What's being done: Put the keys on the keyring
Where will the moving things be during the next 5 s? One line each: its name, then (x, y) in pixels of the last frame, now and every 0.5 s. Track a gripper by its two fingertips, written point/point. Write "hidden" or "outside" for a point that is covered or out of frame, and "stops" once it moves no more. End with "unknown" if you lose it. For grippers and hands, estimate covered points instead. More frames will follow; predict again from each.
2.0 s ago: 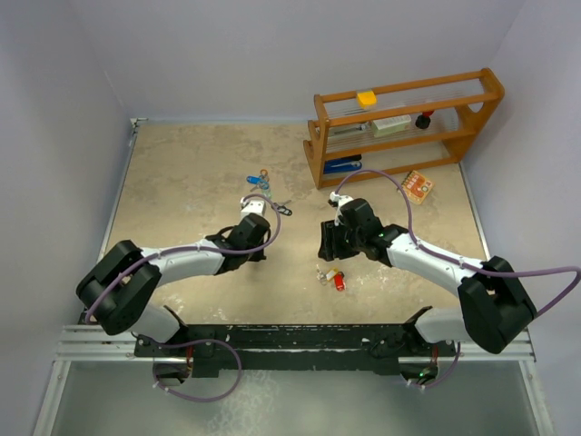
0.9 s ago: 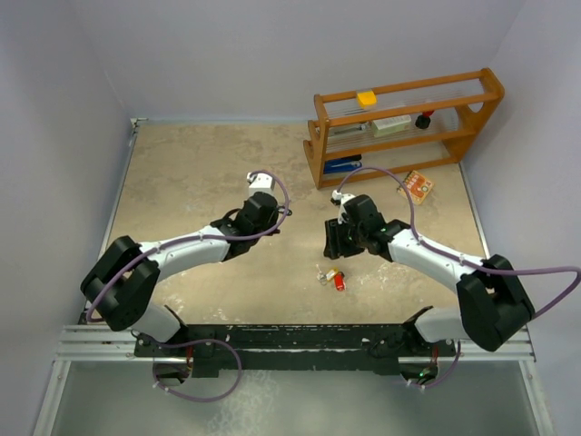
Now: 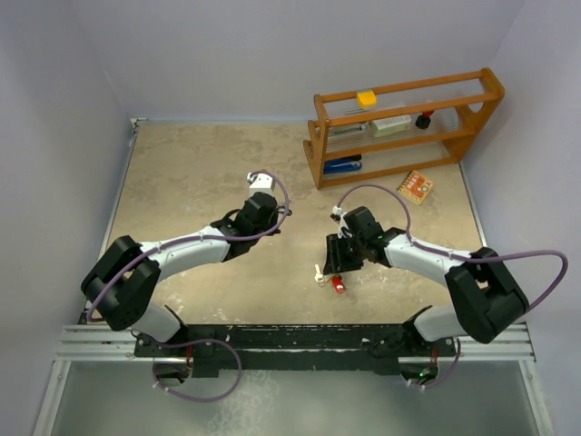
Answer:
key with yellow tag: (322, 275) (319, 276) (317, 259) (315, 242) (315, 231) (314, 219) (314, 211) (313, 208) stops
red S-shaped clip: hidden hidden hidden hidden (290, 218) (292, 216) (297, 215) (302, 213) (306, 212) stops
robot's left gripper: (274, 218)/(276, 218) (274, 218)/(276, 218) (274, 217)/(276, 217) (283, 213)/(285, 213) (290, 214)/(292, 214) (291, 211)/(292, 211) (296, 211)/(297, 211) (300, 209)/(301, 209) (303, 209)/(304, 209) stops
robot's right gripper: (324, 272)/(333, 271) (326, 267)/(326, 267) (323, 248)/(323, 248) (319, 230)/(319, 230) (320, 218)/(320, 218) (322, 210)/(322, 210) (320, 198)/(320, 198) stops

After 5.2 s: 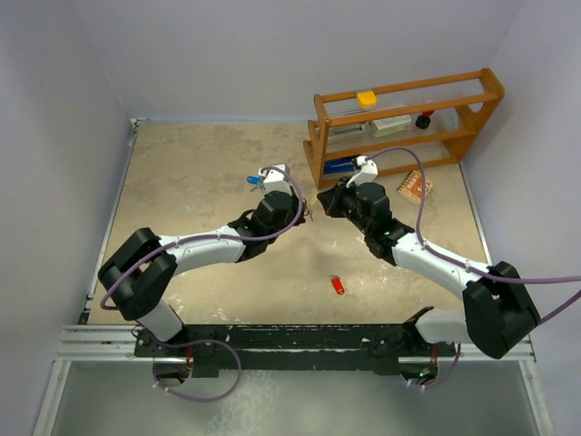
key with yellow tag: (312, 206) (312, 205) (312, 207) (312, 208) (313, 207) (313, 208) (306, 204) (288, 200) (277, 209) (274, 213) (273, 214)
red S-shaped clip: (307, 209) (308, 208) (307, 208) (309, 211) (316, 219) (312, 218) (304, 217) (284, 210) (267, 208) (264, 212) (262, 213)
robot's left gripper: (303, 204)/(305, 204) (304, 203)/(305, 203) (303, 202)/(305, 202) (303, 202)/(304, 202) (299, 202)/(308, 201) (285, 193)/(295, 191) (245, 197)/(267, 189) (239, 202)/(261, 194) (232, 204)/(254, 195) (234, 208)/(256, 199) (234, 223)/(256, 217)
robot's right gripper: (319, 194)/(319, 194) (319, 194)/(319, 194) (320, 195)/(320, 195) (320, 197)/(320, 197) (320, 197)/(320, 197) (320, 197)/(320, 197) (311, 195)/(311, 195) (294, 185)/(294, 185) (275, 183)/(282, 182) (293, 197)/(302, 195) (322, 250)/(333, 248)

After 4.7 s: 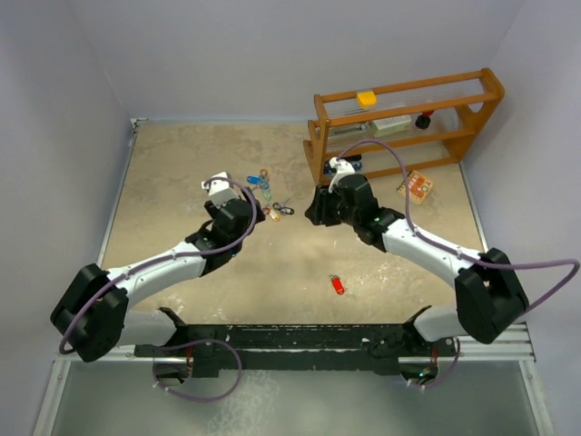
robot's left gripper: (234, 210)/(257, 202) (231, 229)/(253, 223) (220, 245)/(242, 238) (222, 248)/(243, 242) (226, 247)/(241, 243) (235, 245)/(238, 244) (237, 245)/(239, 245) (254, 220)/(255, 220) stops
robot's right gripper: (305, 213)/(316, 211) (327, 255)/(338, 253) (327, 254)/(339, 252) (327, 254)/(338, 251) (327, 254)/(338, 252) (326, 255)/(337, 252) (326, 254)/(337, 252) (327, 263)/(338, 261) (324, 276)/(333, 273) (325, 277)/(332, 275) (327, 278)/(338, 274)

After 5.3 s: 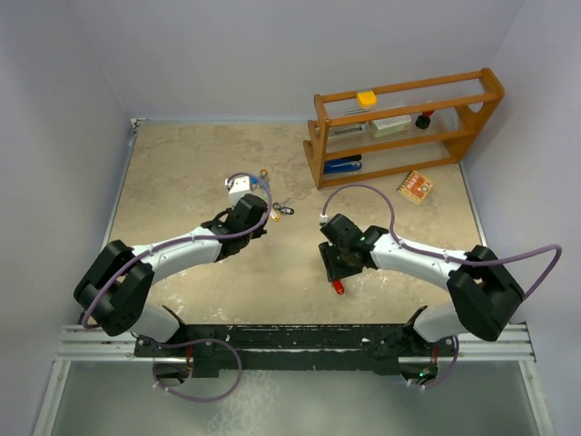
key with red tag: (337, 284) (337, 284) (337, 284) (324, 270) (320, 254) (318, 250) (318, 250) (318, 250) (318, 252) (314, 242) (303, 226)
robot's right gripper: (329, 279)/(341, 275) (335, 287)/(347, 284) (333, 288)/(339, 285) (321, 271)/(325, 270) (320, 246)/(320, 246) (314, 238)/(319, 236) (307, 242)/(313, 239) (306, 243)/(311, 240) (308, 242)/(310, 241) (312, 231)/(312, 231) (303, 216)/(303, 216)

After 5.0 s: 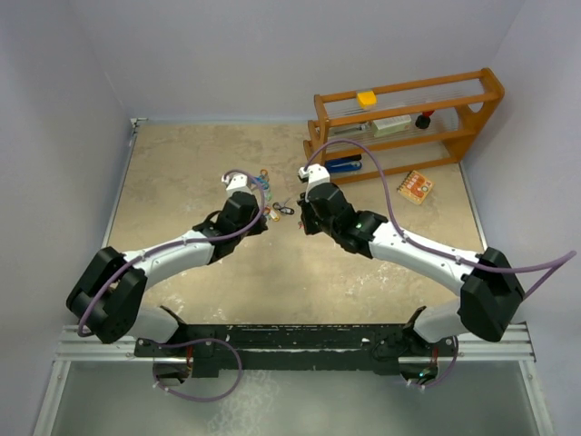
blue S-shaped clip: (267, 219) (282, 219) (288, 218) stops
robot's left gripper: (263, 218)/(264, 218) (282, 216)/(284, 216) (290, 215)/(291, 215) (291, 216)/(292, 216) stops
robot's right gripper: (303, 216)/(303, 216) (293, 220)/(293, 220) (291, 219)/(291, 219) (294, 218)/(294, 218) (296, 217)/(296, 217) (296, 216)/(296, 216) (297, 215)/(297, 215) (299, 215)/(299, 215) stops

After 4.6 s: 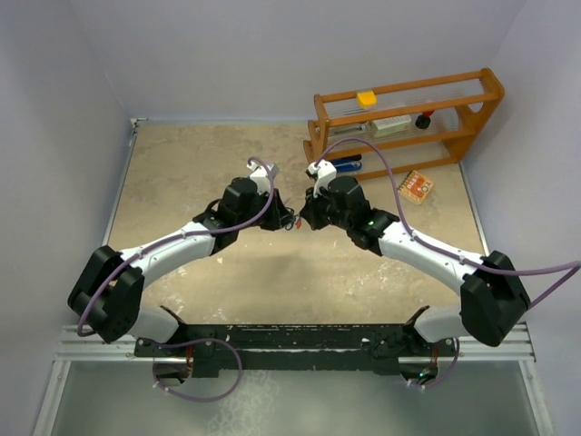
key with red tag: (299, 222) (299, 224) (299, 224) (299, 224) (299, 224) (303, 223) (304, 224) (299, 217) (292, 203) (286, 195) (285, 195)
blue S-shaped clip: (290, 222) (290, 222) (290, 222) (291, 222) (294, 221) (300, 222) (302, 223) (298, 216) (291, 203) (284, 196) (273, 193)
robot's left gripper: (293, 218)/(295, 218) (293, 218)/(295, 218) (293, 217)/(295, 218) (293, 218)/(295, 218) (292, 218)/(296, 218) (284, 212)/(294, 212) (241, 199)/(262, 194) (221, 204)/(243, 193) (216, 206)/(238, 195) (217, 210)/(239, 199) (211, 205)/(233, 192)
robot's right gripper: (301, 212)/(301, 212) (301, 215)/(301, 215) (301, 215)/(301, 215) (301, 215)/(301, 215) (301, 215)/(301, 215) (302, 215)/(302, 215) (303, 215)/(303, 215) (303, 214)/(303, 214) (294, 195)/(294, 195) (285, 179)/(288, 177) (302, 178)/(333, 170)

